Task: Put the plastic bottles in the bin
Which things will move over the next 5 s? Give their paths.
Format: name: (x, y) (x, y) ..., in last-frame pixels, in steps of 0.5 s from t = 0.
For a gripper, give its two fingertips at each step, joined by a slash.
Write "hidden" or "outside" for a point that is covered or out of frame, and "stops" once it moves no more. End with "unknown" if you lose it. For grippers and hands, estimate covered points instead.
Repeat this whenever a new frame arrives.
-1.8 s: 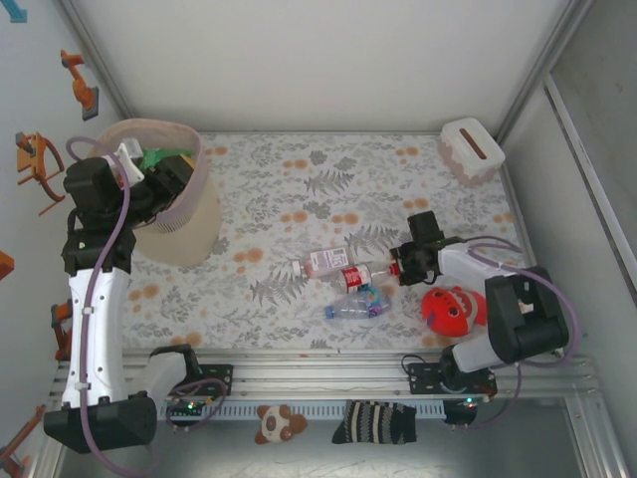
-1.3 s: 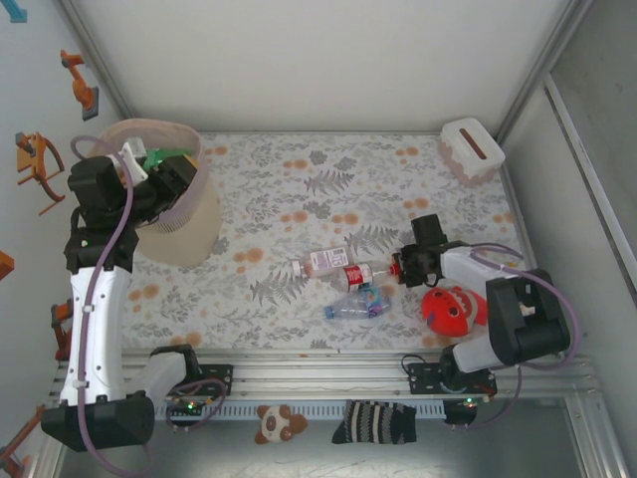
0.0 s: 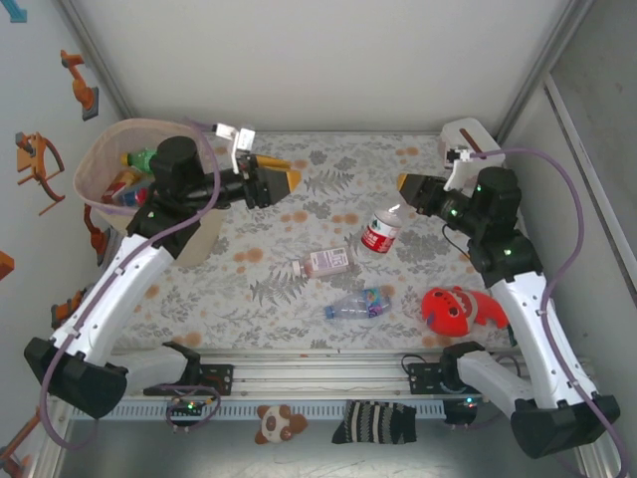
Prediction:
clear bottle with red cap and red label: (385, 225) (382, 218) (379, 211) (379, 211) (379, 207) (328, 166) (222, 147) (151, 157) (149, 178) (148, 172) (147, 165)
robot's left gripper: (289, 166)/(299, 179) (351, 186)/(357, 211) (377, 204)/(378, 231) (383, 217)/(383, 239) (382, 218)/(382, 235) (337, 176)/(345, 190) (222, 156)/(240, 157) (146, 165)/(164, 156) (132, 169)/(140, 153) (146, 176)/(147, 154) (139, 174)/(136, 143)
robot's right gripper: (400, 177)/(407, 178) (392, 165)/(398, 160) (388, 167)/(393, 161) (388, 167)/(393, 161) (387, 168)/(397, 159) (394, 169)/(417, 155) (392, 166)/(418, 154) (372, 168)/(395, 158) (361, 169)/(381, 161) stops

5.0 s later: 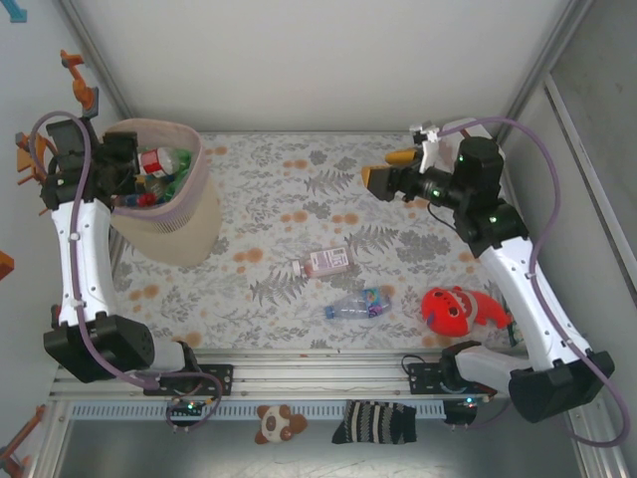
pinkish bottle with white cap: (324, 262) (324, 262) (324, 262) (324, 262) (324, 262) (324, 262) (324, 262) (326, 255) (328, 222) (290, 169) (210, 135)
robot's left gripper: (139, 174)/(136, 143) (146, 160)/(147, 133) (202, 147)/(221, 134) (286, 187)/(305, 201) (324, 231)/(337, 256) (321, 245)/(332, 273) (322, 252)/(328, 274) (323, 252)/(329, 271) (325, 212)/(337, 229) (285, 162)/(303, 168) (188, 138)/(206, 128)
robot's right gripper: (363, 171)/(384, 159) (368, 171)/(390, 160) (381, 187)/(408, 177) (399, 197)/(430, 188) (407, 201)/(440, 191) (408, 201)/(441, 192) (410, 202)/(443, 192) (411, 202)/(444, 192) (410, 202)/(444, 192) (410, 202)/(443, 191) (406, 198)/(438, 188)

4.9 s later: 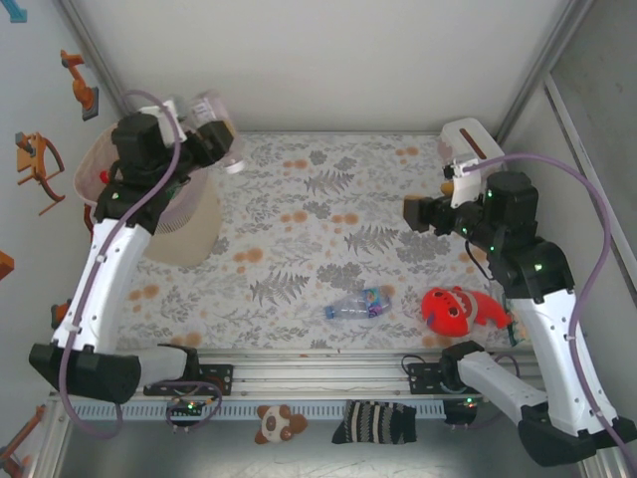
pinkish bottle with white cap: (218, 130) (180, 152) (142, 174) (129, 187) stops
robot's left gripper: (210, 135)/(229, 129) (130, 169)/(141, 146) (112, 192)/(115, 166) (109, 197)/(111, 160) (117, 171)/(122, 138) (154, 132)/(170, 114) (168, 133)/(186, 124) (168, 140)/(187, 132) stops
robot's right gripper: (407, 199)/(440, 189) (401, 195)/(433, 185) (401, 195)/(433, 185) (401, 196)/(433, 185) (401, 197)/(433, 185) (395, 204)/(425, 190) (375, 252)/(389, 225) (345, 298)/(345, 272) (329, 316)/(324, 292) (326, 321)/(321, 301) (327, 318)/(325, 308)

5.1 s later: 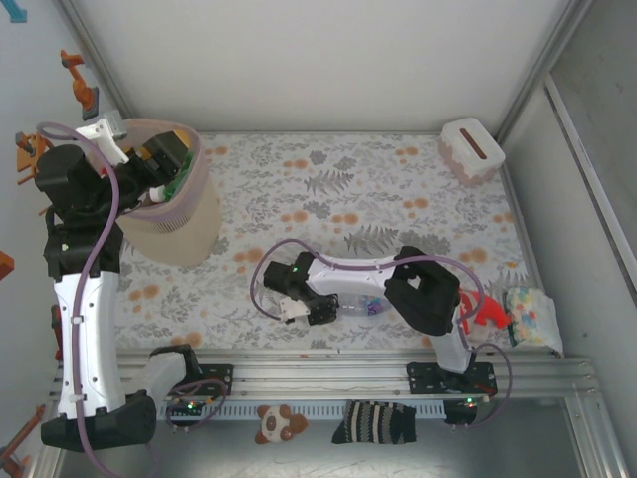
clear bottle with blue cap: (359, 304) (349, 287) (332, 253) (333, 219) (337, 201) (338, 195) (337, 189) (280, 151) (180, 125) (142, 133) (157, 140)
robot's left gripper: (167, 144)/(185, 137) (175, 148)/(193, 142) (222, 152)/(239, 155) (284, 166)/(303, 183) (325, 186)/(342, 215) (340, 201)/(350, 219) (340, 201)/(348, 215) (294, 160)/(305, 167) (188, 126)/(200, 121) (144, 140)/(149, 125) (158, 154)/(157, 127)
robot's right gripper: (326, 316)/(324, 306) (307, 291)/(308, 281) (301, 226)/(308, 217) (343, 162)/(353, 162) (351, 153)/(360, 155) (356, 153)/(365, 154) (354, 153)/(370, 155) (395, 146)/(436, 149) (398, 152)/(441, 155) (403, 152)/(447, 155) (408, 156)/(454, 158)

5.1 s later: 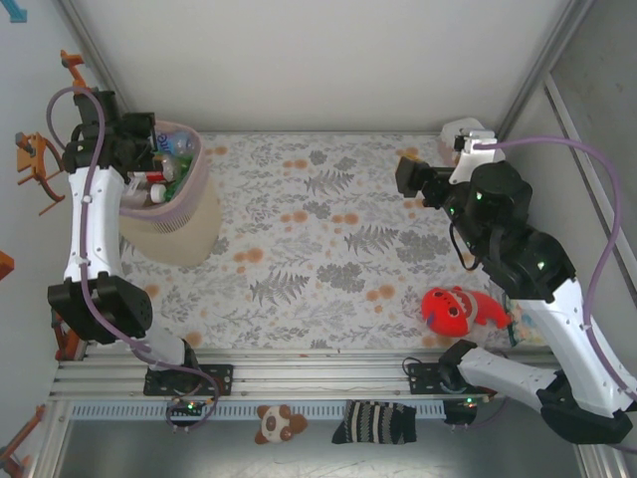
clear bottle with red cap and red label: (145, 170) (142, 167) (142, 168) (142, 169) (141, 170) (142, 168) (142, 168) (142, 168) (142, 168) (143, 166) (144, 155)
pinkish bottle with white cap: (130, 190) (130, 190) (130, 190) (130, 190) (130, 190) (130, 190) (130, 190) (130, 190) (130, 190) (131, 188) (137, 177)
clear bottle with blue cap: (161, 141) (160, 140) (160, 141) (159, 142) (158, 141) (155, 140) (155, 140) (155, 140) (155, 140) (154, 138) (150, 128)
robot's left gripper: (158, 155)/(155, 125) (151, 153)/(146, 122) (159, 120)/(156, 93) (167, 131)/(166, 105) (162, 136)/(161, 107) (140, 130)/(141, 99) (125, 178)/(154, 156) (129, 245)/(165, 230) (135, 275)/(171, 259) (154, 270)/(190, 259) (179, 243)/(213, 243)
robot's right gripper: (409, 157)/(455, 159) (411, 158)/(457, 160) (411, 158)/(457, 160) (411, 158)/(457, 160) (411, 160)/(457, 162) (414, 162)/(461, 164) (423, 175)/(473, 172) (421, 203)/(469, 198) (418, 231)/(458, 226) (427, 238)/(465, 238) (429, 231)/(465, 233)

